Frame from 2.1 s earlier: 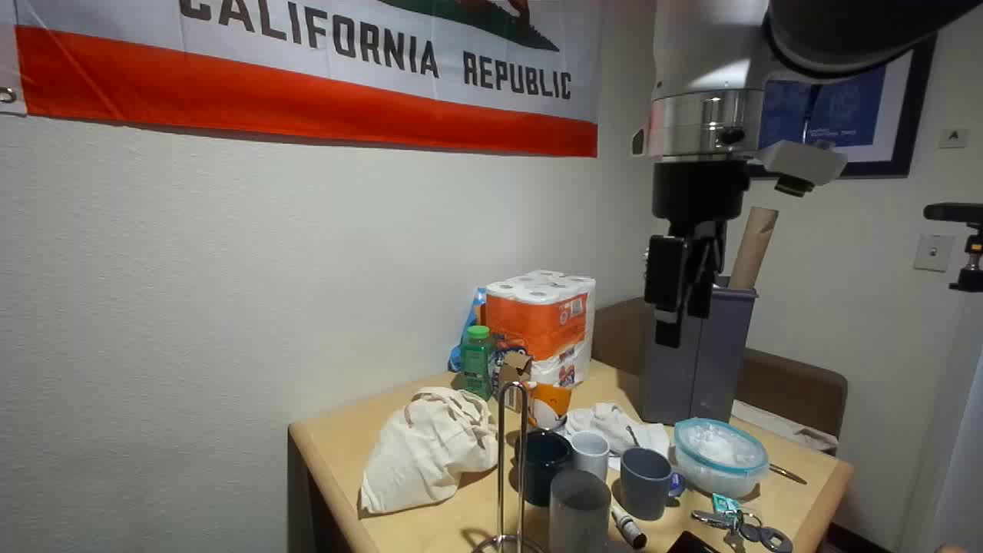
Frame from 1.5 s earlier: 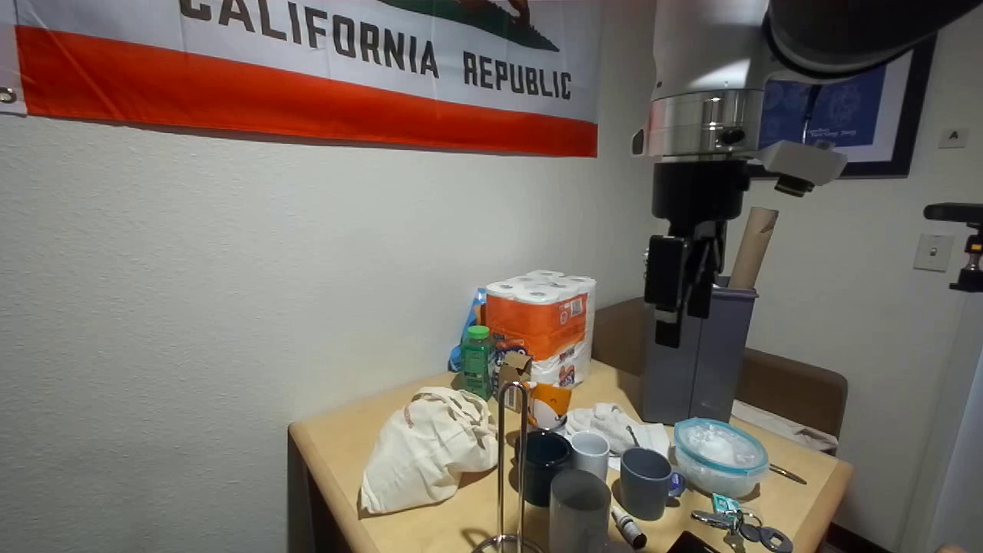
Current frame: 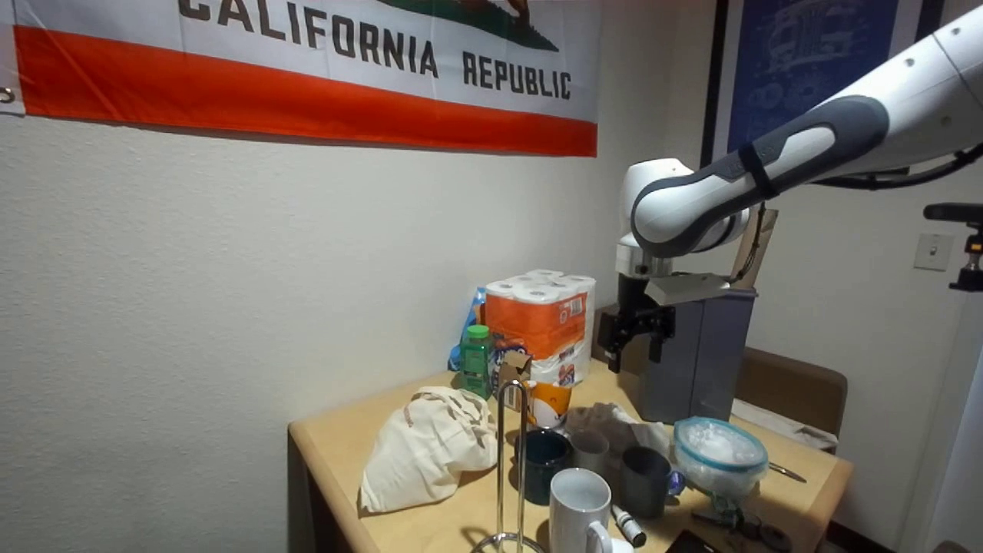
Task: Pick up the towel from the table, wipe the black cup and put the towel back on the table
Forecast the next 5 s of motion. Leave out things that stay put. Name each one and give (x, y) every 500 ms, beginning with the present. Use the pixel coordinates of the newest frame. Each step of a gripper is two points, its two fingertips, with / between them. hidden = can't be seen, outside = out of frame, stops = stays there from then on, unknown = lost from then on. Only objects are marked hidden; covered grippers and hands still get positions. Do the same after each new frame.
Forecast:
white towel: (616, 433) (616, 433) (616, 433) (616, 433) (616, 433) (616, 433) (616, 433) (616, 433) (617, 432) (613, 422) (608, 409)
gripper: (652, 361)/(615, 370) (655, 375)/(619, 383) (653, 376)/(617, 383) (659, 396)/(623, 404) (663, 416)/(627, 425) (662, 439)/(627, 447) (647, 441)/(626, 446) (636, 446)/(633, 447) (639, 437)/(636, 437) (625, 403)/(622, 404) (618, 378)/(615, 379)

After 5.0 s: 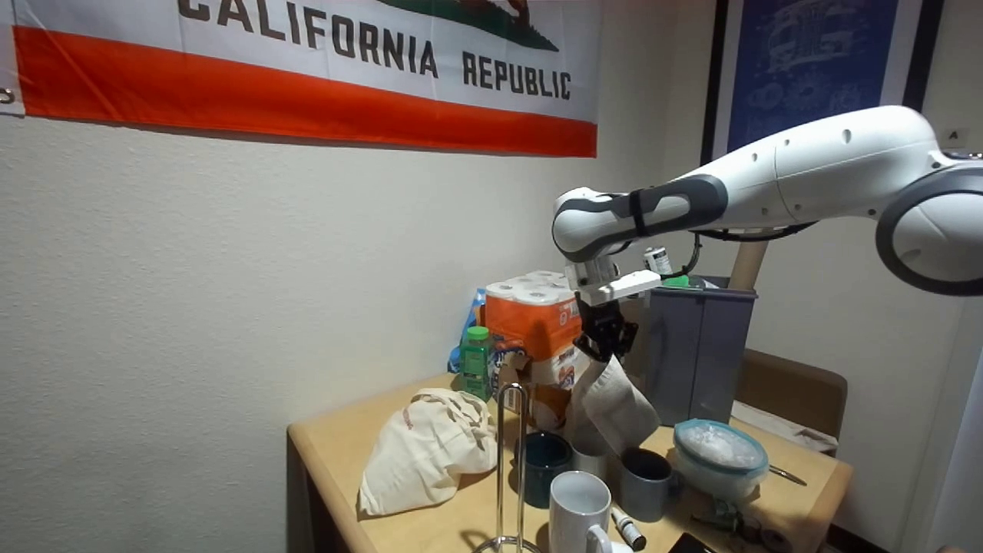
white towel: (608, 409) (600, 404) (590, 429) (580, 438) (577, 443) (576, 444) stops
gripper: (618, 378)/(615, 379) (610, 368)/(608, 369) (586, 400)/(584, 401) (557, 416)/(554, 417) (543, 436)/(541, 437) (543, 450)/(540, 451) (544, 467)/(541, 468) (545, 472)/(541, 473) (552, 471)/(538, 477) (552, 474)/(543, 479) (550, 481)/(548, 483)

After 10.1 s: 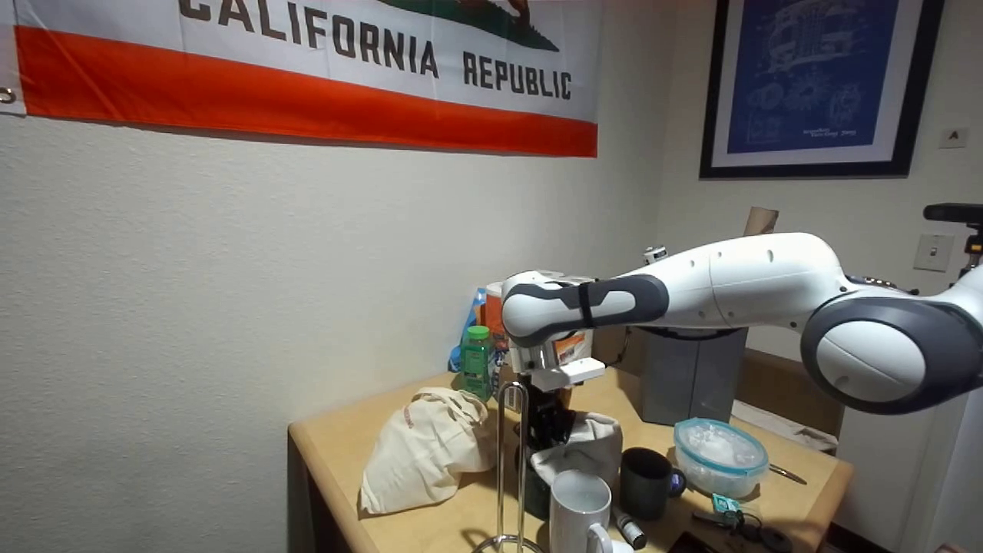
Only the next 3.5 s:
white towel: (579, 450) (585, 439) (593, 414) (601, 391) (609, 407) (616, 422) stops
gripper: (555, 469)/(552, 470) (567, 427)/(564, 428) (585, 383)/(582, 383) (605, 357)/(602, 358) (620, 376)/(617, 376) (621, 422)/(618, 422) (626, 428)/(603, 429) (622, 385)/(582, 389)

